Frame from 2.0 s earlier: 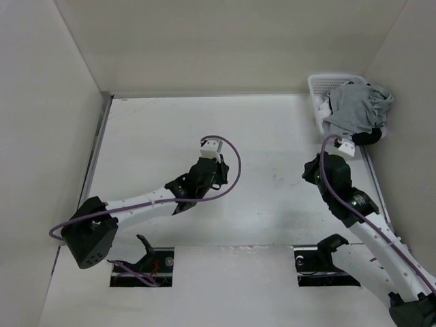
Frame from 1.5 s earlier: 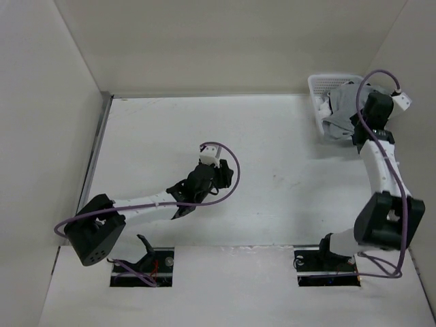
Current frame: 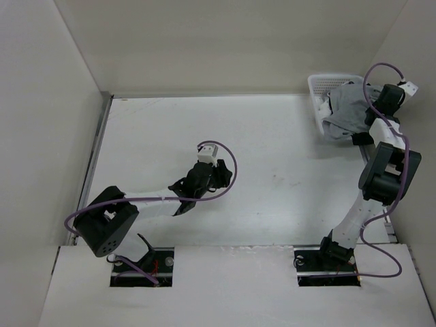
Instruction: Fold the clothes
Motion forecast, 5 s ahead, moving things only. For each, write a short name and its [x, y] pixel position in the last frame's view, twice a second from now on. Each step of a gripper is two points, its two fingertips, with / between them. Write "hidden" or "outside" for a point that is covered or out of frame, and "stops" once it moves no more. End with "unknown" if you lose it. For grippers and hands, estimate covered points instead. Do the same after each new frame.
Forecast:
grey tank top: [356, 110] [314, 103] [255, 155] [231, 199] [238, 195] [238, 195] [238, 195] [237, 189] [235, 178] [232, 168] [232, 166]
robot's left gripper: [221, 171]/[231, 172] [218, 166]/[228, 167] [173, 151]/[182, 147] [188, 188]/[195, 185] [211, 205]/[216, 204] [213, 204]/[218, 204] [215, 198]/[217, 198] [210, 166]/[212, 166] [160, 38]/[162, 37] [160, 169]/[166, 167] [173, 183]/[179, 181]
robot's right gripper: [379, 111]/[379, 111] [349, 44]/[349, 44] [287, 86]/[287, 86] [281, 143]/[285, 146] [270, 166]/[270, 166] [269, 179]/[274, 180] [280, 181]/[286, 184] [276, 165]/[276, 165] [294, 50]/[294, 50] [259, 208]/[260, 208] [266, 195]/[270, 197]

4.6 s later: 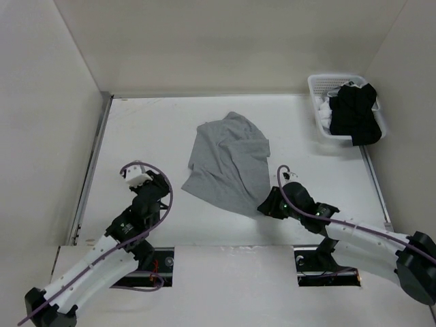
grey tank top: [232, 166] [232, 166] [232, 166] [232, 166] [227, 168] [223, 169] [223, 169] [223, 164] [220, 135] [219, 152] [220, 153]
robot's left gripper: [155, 176]/[161, 173] [175, 187]/[182, 185] [181, 184]/[187, 182] [182, 184]/[184, 184] [167, 176]/[169, 175] [170, 187]/[172, 186] [172, 185]/[173, 184] [172, 178]/[174, 178] [109, 91]/[110, 90] [136, 72]/[138, 71] [149, 50]/[151, 48]
robot's right gripper: [258, 208]/[262, 209] [268, 196]/[271, 197] [267, 195]/[272, 197] [267, 196]/[273, 198] [264, 211]/[269, 212] [255, 220]/[260, 221] [253, 222]/[257, 223] [261, 210]/[261, 210] [347, 95]/[347, 95] [306, 64]/[306, 64] [280, 30]/[280, 30]

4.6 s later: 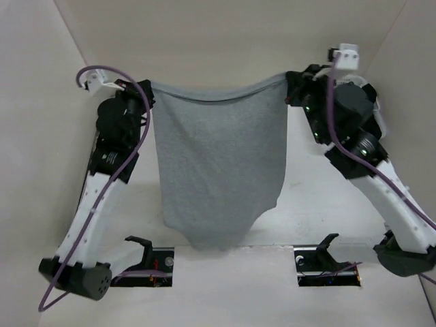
grey tank top: [219, 159] [220, 152] [222, 145] [223, 141] [224, 139] [224, 138] [224, 138] [224, 138] [224, 138] [224, 139] [221, 152]
robot's left gripper: [146, 81]/[147, 79] [144, 36]/[145, 34] [156, 101]/[157, 100] [167, 185]/[169, 185] [165, 160]/[166, 158] [172, 102]/[179, 95] [170, 162]/[176, 156] [175, 164]/[179, 159] [176, 161]/[177, 160] [176, 161]/[177, 160] [172, 150]/[173, 149]
robot's right gripper: [289, 70]/[289, 70] [288, 15]/[288, 15] [281, 109]/[281, 109] [262, 215]/[262, 215] [273, 175]/[273, 175] [268, 99]/[273, 102] [262, 155]/[262, 155] [268, 166]/[273, 168] [265, 168]/[269, 172] [266, 172]/[266, 172] [266, 164]/[266, 164]

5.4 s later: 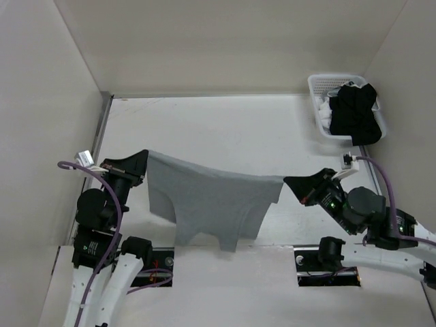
grey tank top: [210, 201] [221, 187] [219, 168] [217, 179] [216, 187] [216, 187] [219, 188] [225, 188] stops
robot's left gripper: [145, 150]/[146, 149] [172, 148]/[173, 146] [174, 132]/[175, 131] [165, 169]/[166, 167] [158, 192]/[161, 187] [180, 185]/[185, 182] [204, 181]/[211, 178] [197, 169]/[203, 167] [179, 172]/[185, 167] [186, 179]/[193, 176] [165, 187]/[175, 180]
robot's right gripper: [285, 176]/[285, 176] [273, 150]/[273, 150] [274, 138]/[274, 138] [267, 187]/[267, 187] [262, 203]/[268, 206] [261, 196]/[261, 196] [276, 181]/[276, 181] [238, 177]/[238, 177] [202, 187]/[208, 186] [253, 189]/[253, 189] [281, 179]/[289, 183]

